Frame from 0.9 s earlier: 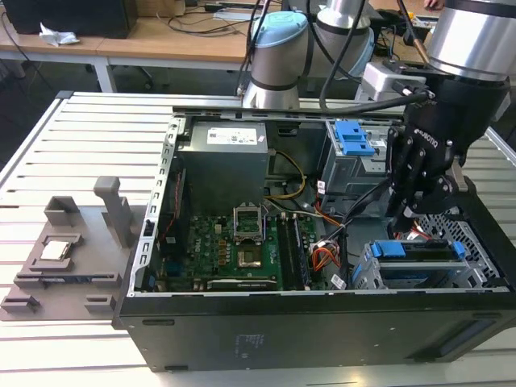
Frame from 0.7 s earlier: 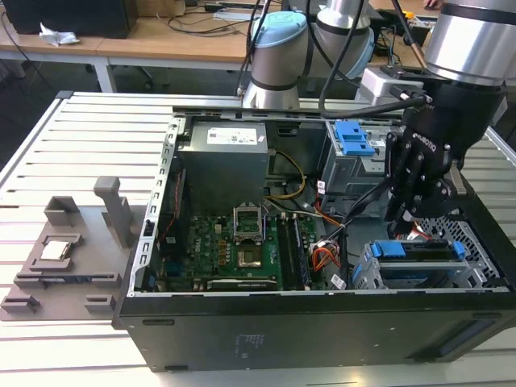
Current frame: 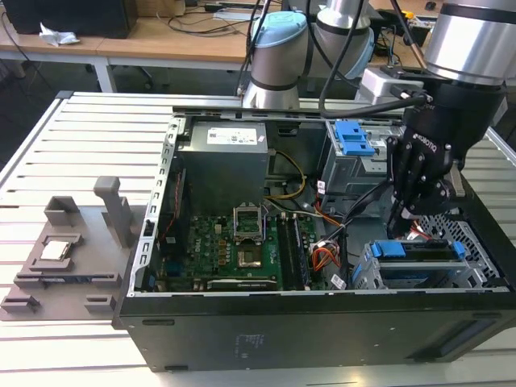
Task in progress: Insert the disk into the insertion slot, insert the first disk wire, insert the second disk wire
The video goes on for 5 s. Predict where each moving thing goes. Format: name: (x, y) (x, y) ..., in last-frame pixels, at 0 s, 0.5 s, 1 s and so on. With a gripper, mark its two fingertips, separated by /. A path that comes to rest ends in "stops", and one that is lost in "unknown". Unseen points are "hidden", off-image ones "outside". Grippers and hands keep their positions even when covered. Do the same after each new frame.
gripper: (397, 224)/(402, 230) (399, 227)/(401, 229) (402, 228)/(404, 230) (420, 227)/(422, 229) (434, 225)/(436, 228) (426, 216)/(428, 218) (416, 207)/(418, 209) (411, 213)/(412, 216) (410, 219)/(412, 222) (416, 228)/(418, 231) (420, 233)/(421, 236)

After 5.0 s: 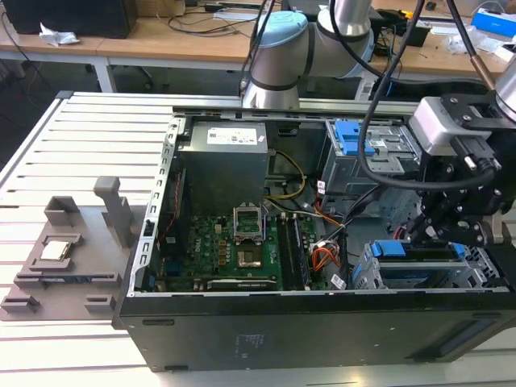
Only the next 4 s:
gripper: (420, 233)/(421, 236) (422, 234)/(424, 237) (425, 235)/(426, 239) (427, 239)/(428, 243) (427, 243)/(428, 246) (426, 244)/(428, 247) (428, 236)/(432, 245) (438, 227)/(438, 228) (444, 230)/(444, 230)

